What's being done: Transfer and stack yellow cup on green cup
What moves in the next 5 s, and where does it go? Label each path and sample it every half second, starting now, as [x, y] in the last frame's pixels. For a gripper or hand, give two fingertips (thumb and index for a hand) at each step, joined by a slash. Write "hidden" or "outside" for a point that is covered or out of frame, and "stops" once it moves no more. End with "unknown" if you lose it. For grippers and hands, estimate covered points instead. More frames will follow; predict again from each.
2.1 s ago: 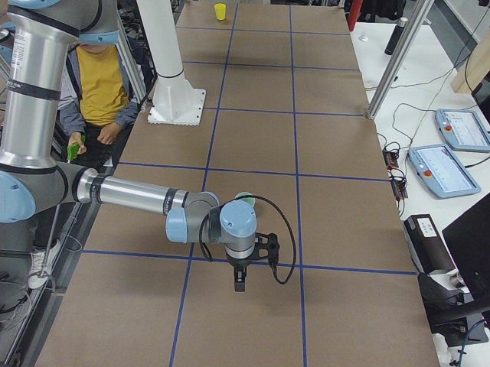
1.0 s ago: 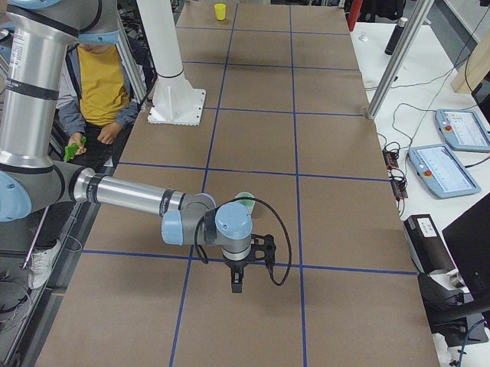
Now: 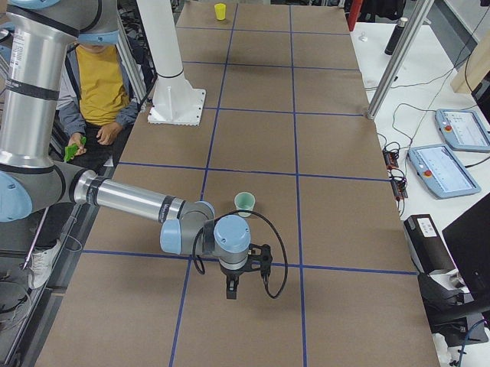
bystander's hand: outside outside outside outside outside [476, 5]/[479, 12] [474, 7]/[476, 15] [468, 11]/[471, 21] [465, 13]/[467, 24] stops
robot's left gripper: outside outside outside outside outside outside outside [227, 4]/[236, 4] [223, 11]/[232, 10] [219, 13]/[228, 10] [218, 13]/[226, 10]

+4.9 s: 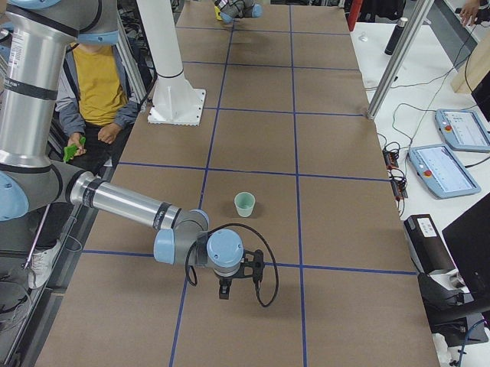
green-handled reacher pole: [46, 212] [57, 212] [67, 211] [76, 205] [85, 199] [90, 195] [95, 192] [100, 192] [106, 191] stops
hand on the left: [81, 146]/[78, 154] [83, 144]/[79, 151] [86, 142]/[80, 149] [88, 142]/[82, 149] [91, 142]/[84, 149] [92, 142]/[85, 149] [93, 144]/[87, 150] [95, 146]/[91, 154] [97, 149]/[94, 157] stops
hand on the right: [98, 138]/[103, 142] [90, 139]/[93, 147] [84, 140]/[87, 151] [84, 142]/[87, 153] [84, 143]/[88, 155] [85, 143]/[90, 157] [88, 144]/[93, 158] [92, 147]/[98, 160] [96, 150]/[102, 161] stops
bystander's hand: [461, 14]/[463, 24] [460, 13]/[462, 24] [461, 12]/[462, 22] [464, 9]/[464, 18] [466, 6]/[467, 14] [468, 4]/[469, 10] outside outside outside outside outside
robot's left gripper: [218, 13]/[226, 10] [215, 14]/[223, 10] [214, 14]/[220, 11] [212, 11]/[218, 9] [211, 0]/[218, 0] outside outside outside outside outside outside/[317, 3]
robot's right gripper: [229, 261]/[226, 289] [228, 261]/[226, 289] [228, 261]/[225, 289] [228, 261]/[225, 289] [228, 261]/[225, 289] [230, 261]/[227, 289] [235, 257]/[233, 284] [245, 247]/[245, 275] [258, 234]/[261, 261] [271, 218]/[277, 244] [280, 203]/[291, 227]

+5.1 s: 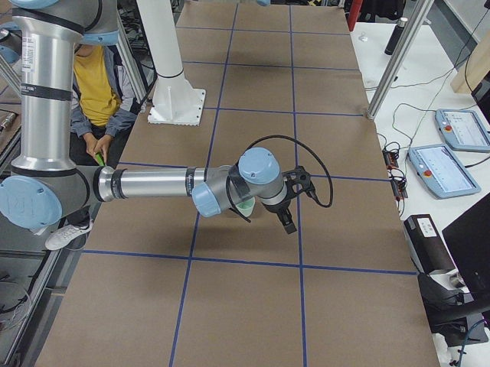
yellow cup: hidden hidden [289, 45] [288, 50] [285, 59] [282, 62] [280, 64] [277, 64] stops
green-handled reacher pole: [107, 191] [100, 196] [92, 201] [73, 205] [44, 209] [45, 211] [52, 211] stops
hand on the left: [97, 150]/[95, 158] [96, 149]/[92, 158] [95, 149]/[89, 158] [89, 146]/[82, 155] [79, 142]/[72, 149] [79, 142]/[72, 148] [81, 143]/[74, 150] [82, 144]/[74, 152] stops
hand on the right: [96, 151]/[103, 161] [94, 150]/[100, 162] [91, 149]/[96, 163] [86, 146]/[87, 160] [78, 143]/[74, 155] [79, 142]/[74, 155] [80, 143]/[76, 156] [88, 147]/[84, 159] [103, 155]/[100, 166] [109, 159]/[106, 168] [102, 159]/[103, 167]
robot's left gripper: outside/[316, 4] [310, 23]/[303, 26] [298, 46]/[287, 48] [296, 56]/[285, 59] [295, 63]/[283, 66] [291, 67]/[279, 71] [287, 69]/[275, 73] [285, 69]/[273, 73] stops
robot's right gripper: [282, 199]/[294, 223] [294, 172]/[309, 193] [307, 125]/[317, 145] [303, 86]/[308, 105] [290, 62]/[294, 80] [285, 52]/[286, 68] [284, 51]/[286, 66] [279, 54]/[281, 67] [280, 65]/[282, 77] [279, 68]/[282, 79] [276, 69]/[279, 80]

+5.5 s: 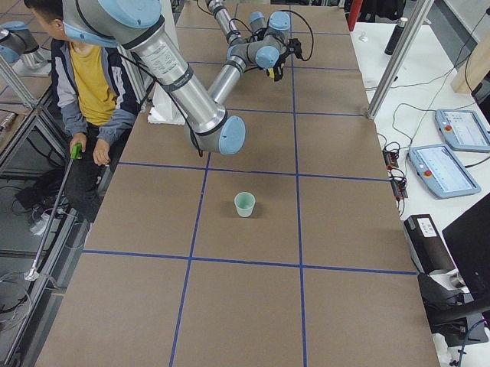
yellow cup: [273, 66] [273, 66] [273, 66] [274, 66] [275, 65] [287, 72] [306, 82] [324, 93] [317, 111] [296, 135] [273, 161]
green-handled reacher pole: [54, 212] [54, 211] [55, 210] [60, 211] [65, 212] [63, 212] [56, 210] [49, 209] stops
hand on the right: [96, 158]/[100, 165] [93, 156]/[97, 162] [91, 153]/[94, 160] [85, 148]/[87, 157] [79, 143]/[81, 155] [77, 141]/[77, 154] stops
robot's left gripper: [281, 71]/[269, 75] [281, 71]/[268, 75] [280, 72]/[268, 75] [280, 72]/[266, 76] [282, 72]/[265, 77] [284, 73]/[268, 78] [296, 75]/[282, 82] [309, 52]/[298, 60] [303, 18]/[295, 26] outside outside
robot's right gripper: [274, 72]/[276, 81] [273, 70]/[275, 78] [273, 69]/[275, 75] [275, 71]/[275, 72] [277, 71]/[277, 72] [295, 73]/[295, 74] [317, 88]/[317, 89] [327, 103]/[327, 104] [318, 119]/[318, 120] [299, 140]/[299, 141] [274, 169]/[274, 170]

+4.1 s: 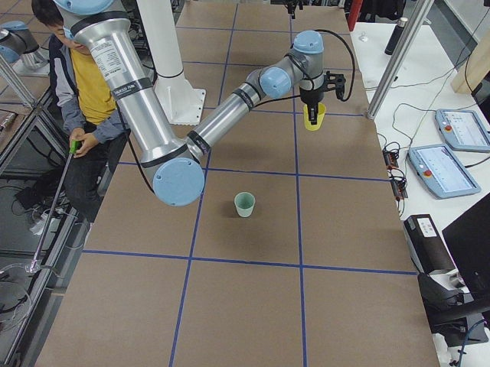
yellow cup: [314, 116] [290, 142] [267, 167] [253, 183] [249, 191] [245, 196] [244, 198] stops
green-handled reacher pole: [54, 208] [52, 208] [51, 207] [49, 207] [46, 207] [44, 206] [45, 206] [47, 206] [48, 207] [46, 211] [56, 210]
robot's left gripper: [301, 10]/[293, 18] outside outside outside outside outside outside outside outside outside outside
robot's right gripper: [314, 123]/[314, 124] [292, 146]/[292, 147] [268, 175]/[268, 176] [256, 191]/[256, 192] [250, 196]/[250, 197] [245, 201]/[245, 202] [245, 202]/[245, 203] [246, 197]/[246, 204] [254, 188]/[255, 209] [261, 207]/[261, 231] [248, 234]/[248, 261]

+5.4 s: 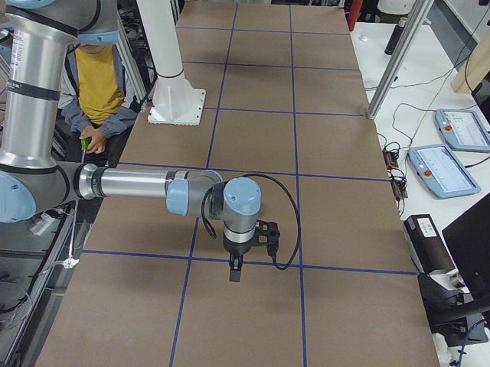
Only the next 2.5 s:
green-handled reacher pole: [77, 206] [72, 205] [68, 205] [62, 202] [52, 191] [42, 180]
hand on the left: [88, 137]/[82, 142] [86, 137]/[80, 142] [85, 136]/[78, 142] [83, 134]/[76, 140] [82, 126]/[74, 131] [80, 117]/[72, 121]
hand on the right: [83, 138]/[87, 150] [84, 138]/[85, 150] [84, 138]/[83, 150] [82, 138]/[79, 149] [72, 134]/[72, 146] [63, 131]/[65, 142]
robot's right gripper: [237, 250]/[235, 277] [238, 253]/[236, 280] [239, 259]/[238, 286] stops

